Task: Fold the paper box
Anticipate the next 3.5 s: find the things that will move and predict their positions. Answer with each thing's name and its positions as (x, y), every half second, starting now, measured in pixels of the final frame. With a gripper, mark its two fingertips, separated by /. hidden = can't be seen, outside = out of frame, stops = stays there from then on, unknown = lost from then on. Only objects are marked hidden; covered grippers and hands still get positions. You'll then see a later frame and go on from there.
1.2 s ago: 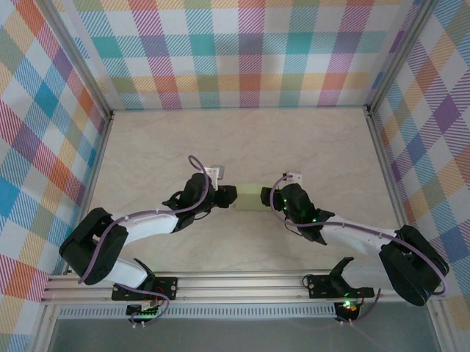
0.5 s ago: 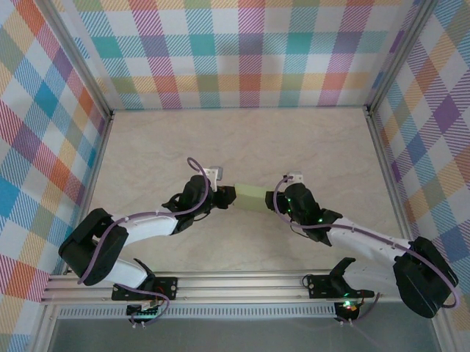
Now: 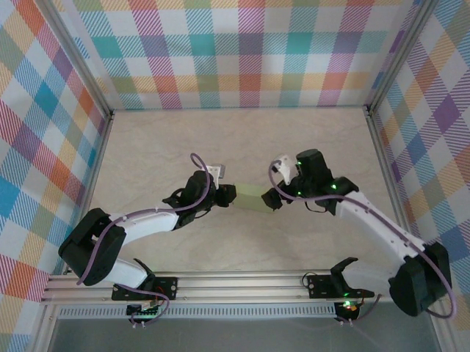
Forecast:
green paper box: (254, 198) (254, 198) (247, 187) (239, 176) (232, 165) stops
robot's left gripper: (231, 188)/(234, 189) (231, 188)/(234, 189) (229, 189)/(234, 189) (204, 182)/(212, 182) (181, 186)/(203, 182) (173, 174)/(199, 177) (151, 175)/(177, 176) (152, 178)/(176, 177)
robot's right gripper: (265, 194)/(283, 177) (266, 201)/(271, 184) (269, 200)/(272, 192) (266, 184)/(269, 175) (246, 178)/(250, 157) (270, 171)/(290, 154) (308, 177)/(333, 175) (310, 172)/(334, 171)

